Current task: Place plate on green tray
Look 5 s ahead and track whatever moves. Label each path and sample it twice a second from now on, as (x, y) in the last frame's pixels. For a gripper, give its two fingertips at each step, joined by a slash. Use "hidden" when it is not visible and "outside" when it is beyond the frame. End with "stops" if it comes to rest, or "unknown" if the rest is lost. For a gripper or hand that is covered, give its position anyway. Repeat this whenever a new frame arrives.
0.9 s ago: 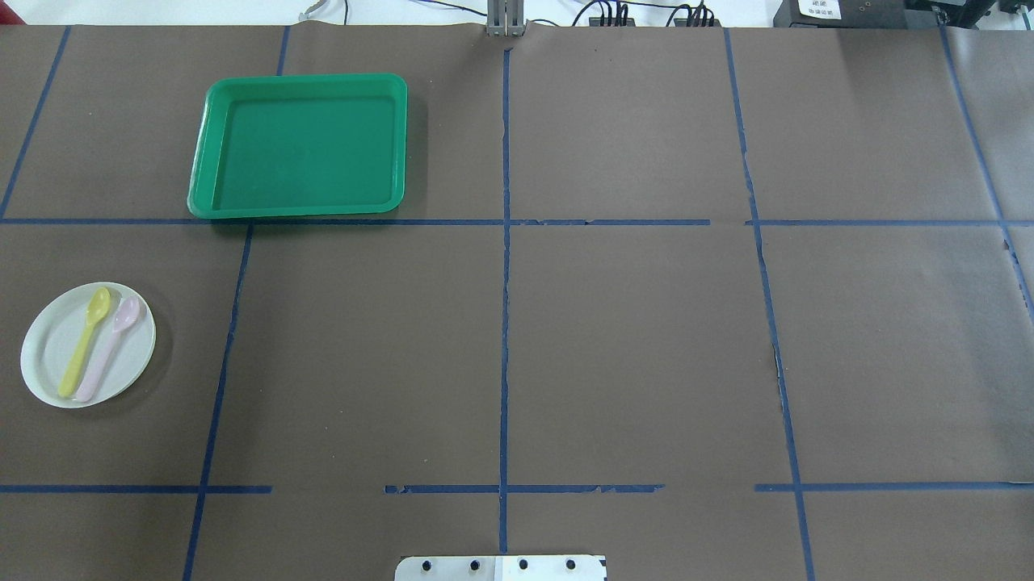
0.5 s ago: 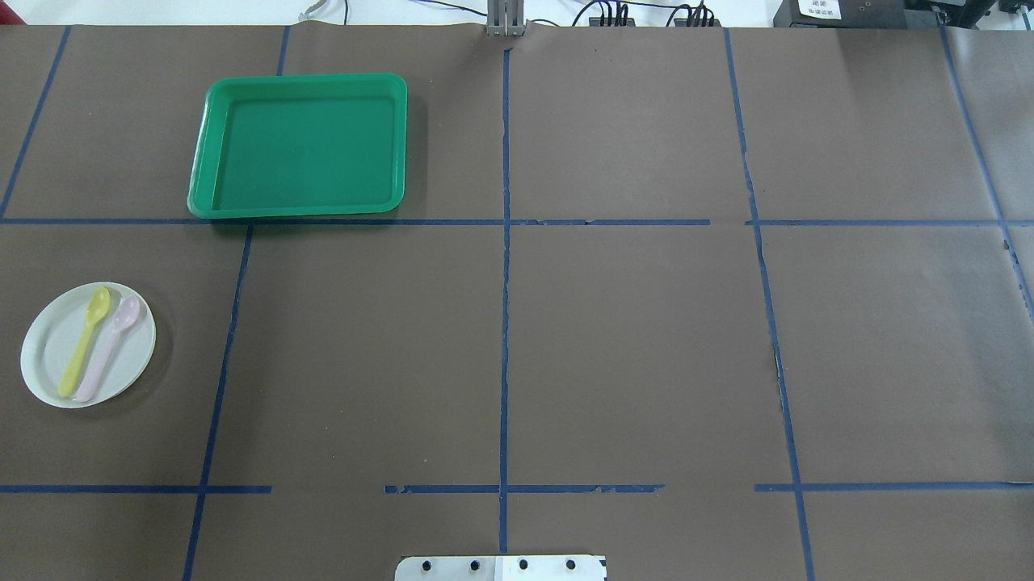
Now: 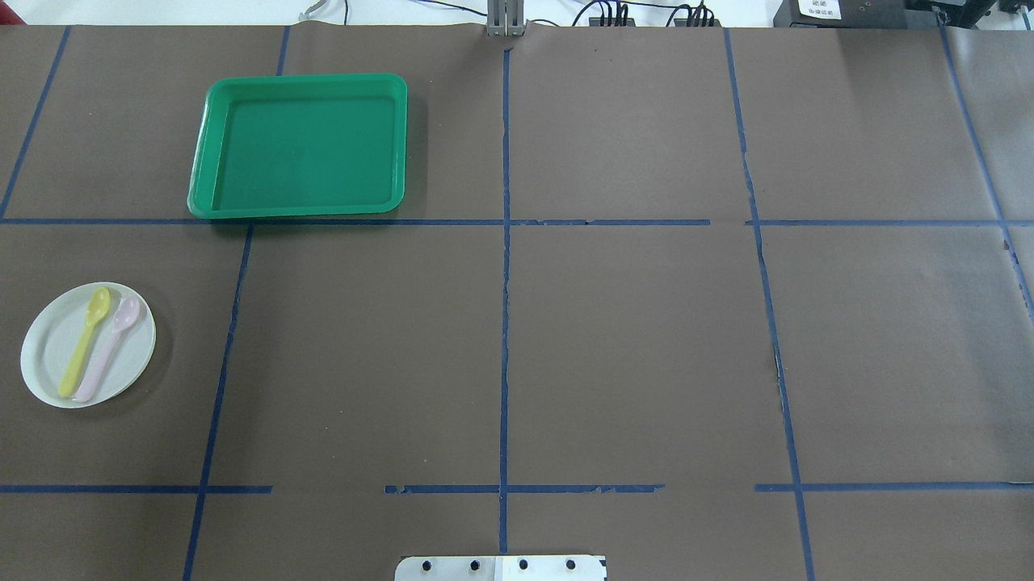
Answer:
white plate: (87, 345) (87, 345) (87, 345) (87, 345) (87, 345) (87, 345) (88, 345) (103, 335) (124, 329) (135, 265) (202, 173)
yellow plastic spoon: (86, 341) (86, 341) (86, 341) (86, 341) (86, 341) (86, 341) (86, 340) (106, 329) (132, 322) (142, 260) (207, 166)
pink plastic spoon: (108, 347) (108, 347) (108, 347) (108, 347) (108, 347) (108, 347) (109, 346) (125, 334) (152, 330) (163, 266) (228, 169)
black robot gripper: outside outside outside outside outside (56, 327)/(48, 333) (53, 332)/(46, 337) (49, 329)/(44, 334) (65, 320)/(58, 325) (74, 261)/(69, 266) (141, 169)/(136, 174)

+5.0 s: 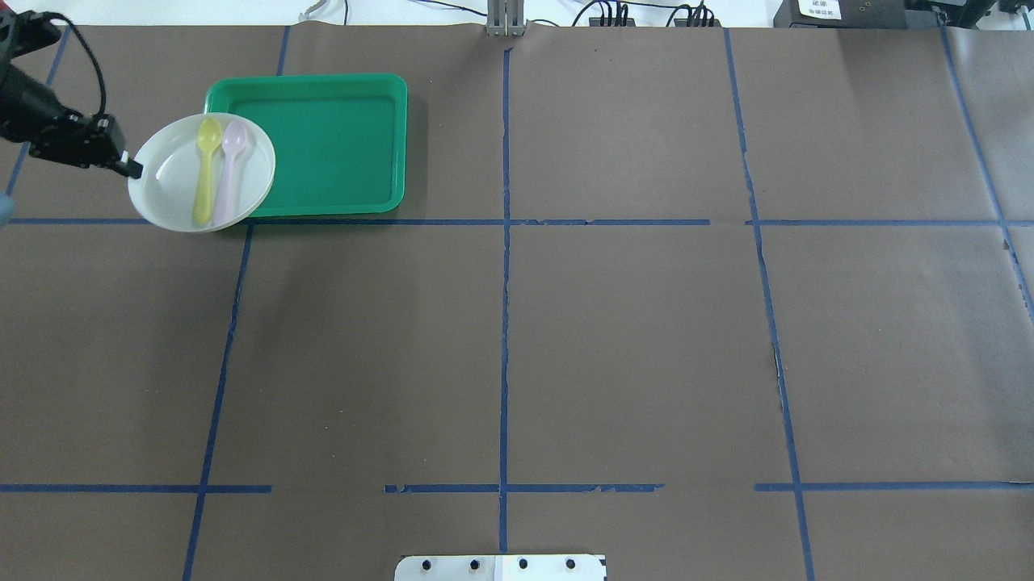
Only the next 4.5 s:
white plate: (202, 173) (260, 129) (291, 143) (304, 151) stops
yellow plastic spoon: (207, 166) (264, 124) (295, 139) (307, 146) stops
pink plastic spoon: (228, 169) (285, 128) (313, 141) (325, 147) stops
black robot gripper: (141, 169)/(136, 174) (205, 125)/(200, 129) (239, 140)/(234, 143) (241, 143)/(223, 150) (221, 132)/(180, 146) (156, 130)/(98, 141) outside outside outside outside

